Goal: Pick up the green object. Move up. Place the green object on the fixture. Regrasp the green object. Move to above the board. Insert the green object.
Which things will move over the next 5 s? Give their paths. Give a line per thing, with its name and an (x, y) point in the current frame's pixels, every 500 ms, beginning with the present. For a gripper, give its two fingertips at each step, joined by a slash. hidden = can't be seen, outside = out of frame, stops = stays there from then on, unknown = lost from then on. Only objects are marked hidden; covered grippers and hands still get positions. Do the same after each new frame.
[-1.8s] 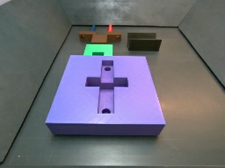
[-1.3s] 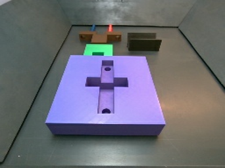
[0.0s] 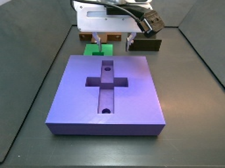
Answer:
green U-shaped block: (98, 53) (98, 53) (98, 53) (98, 53) (98, 53) (99, 53) (100, 53) (100, 53) (102, 51) (108, 39) (118, 27)
gripper: (126, 50)/(101, 50) (125, 56)/(101, 56) (125, 61)/(101, 61) (124, 61)/(100, 61) (123, 63)/(99, 63) (116, 64)/(106, 63) (116, 63)/(105, 63) (115, 65)/(104, 65) (117, 62)/(106, 61) (117, 50)/(106, 50) (135, 31)/(123, 32)

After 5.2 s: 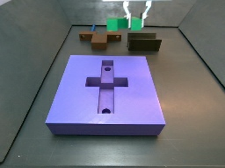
green U-shaped block: (124, 24) (134, 20) (140, 20) (144, 25) (146, 30) (146, 34) (146, 36) stops
gripper: (141, 27)/(129, 27) (152, 20)/(141, 20) (158, 17)/(147, 18) (162, 20)/(151, 21) (166, 27)/(155, 29) (164, 32)/(153, 34) (163, 33)/(153, 34) (170, 32)/(147, 34) (171, 27)/(148, 29) (175, 24)/(152, 27) (174, 23)/(151, 25)

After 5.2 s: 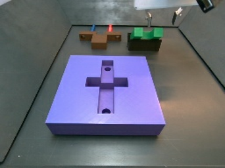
gripper: (173, 23)/(150, 25) (170, 22)/(147, 25) (167, 30)/(145, 33) (167, 30)/(145, 33) (169, 32)/(146, 34) (168, 34)/(145, 36) (168, 34)/(146, 35) (170, 33)/(147, 34) (163, 33)/(153, 33) stops

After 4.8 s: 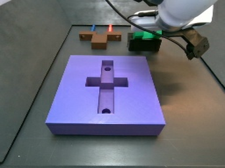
green U-shaped block: (147, 36) (146, 36) (155, 4) hidden hidden hidden hidden (95, 5) (111, 29) (112, 53) (110, 61)
gripper: (164, 31)/(153, 32) (163, 32)/(153, 32) outside outside outside outside outside outside (143, 10)/(121, 11) (140, 41)/(121, 41) (130, 54)/(112, 54)

